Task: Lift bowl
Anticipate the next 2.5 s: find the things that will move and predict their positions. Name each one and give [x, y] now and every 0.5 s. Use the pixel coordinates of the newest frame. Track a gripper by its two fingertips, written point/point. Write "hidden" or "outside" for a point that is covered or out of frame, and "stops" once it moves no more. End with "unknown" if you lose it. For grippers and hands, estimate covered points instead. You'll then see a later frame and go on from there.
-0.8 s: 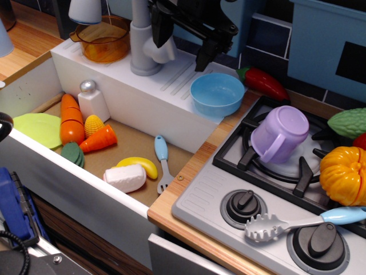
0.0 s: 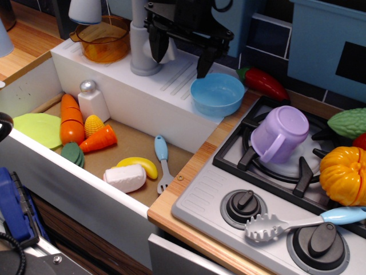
black gripper: [157, 62]/[200, 78] [168, 75]/[208, 84] [176, 90]/[216, 97] [178, 104]/[207, 104] [182, 107]/[197, 105] [187, 89]/[196, 89]

